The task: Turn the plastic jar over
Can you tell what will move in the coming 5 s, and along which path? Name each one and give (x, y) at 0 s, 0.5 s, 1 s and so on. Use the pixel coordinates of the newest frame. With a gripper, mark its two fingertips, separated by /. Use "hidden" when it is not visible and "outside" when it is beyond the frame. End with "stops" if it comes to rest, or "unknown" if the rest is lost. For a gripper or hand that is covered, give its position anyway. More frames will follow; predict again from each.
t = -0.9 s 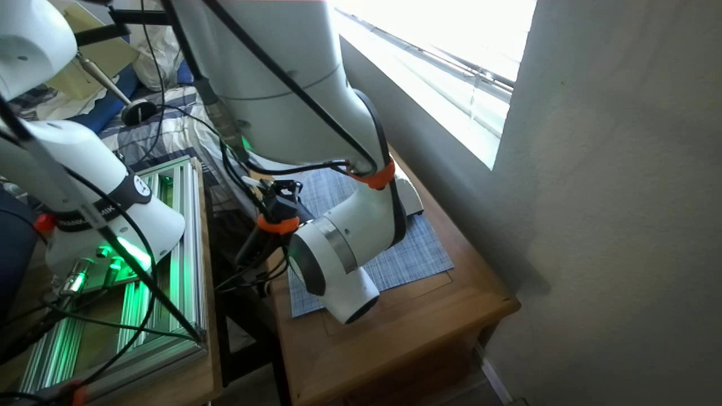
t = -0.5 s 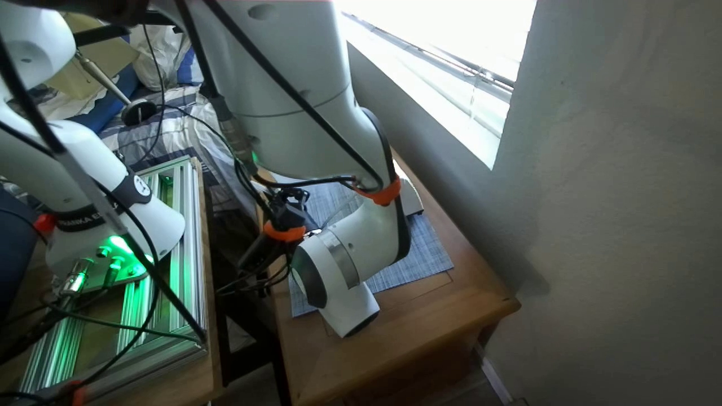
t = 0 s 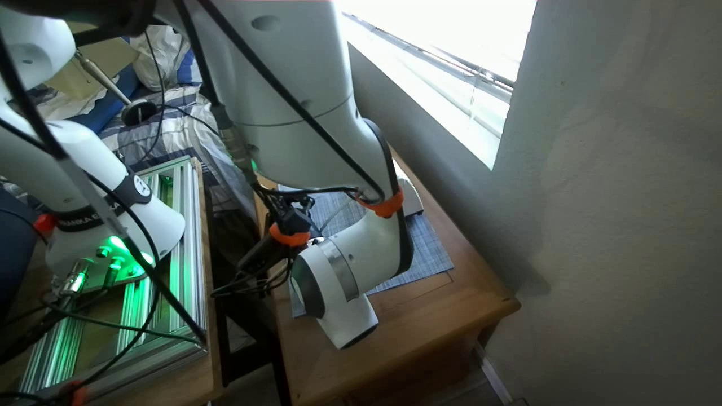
gripper: (268, 196)/(271, 193) (271, 197)/(274, 194) (274, 194)/(277, 192) (273, 195)/(286, 188) (267, 204)/(298, 187) (273, 204)/(307, 181) (273, 187)/(307, 160) (276, 193)/(305, 161) (284, 194)/(308, 158) (289, 194)/(308, 155) (314, 182)/(319, 140)

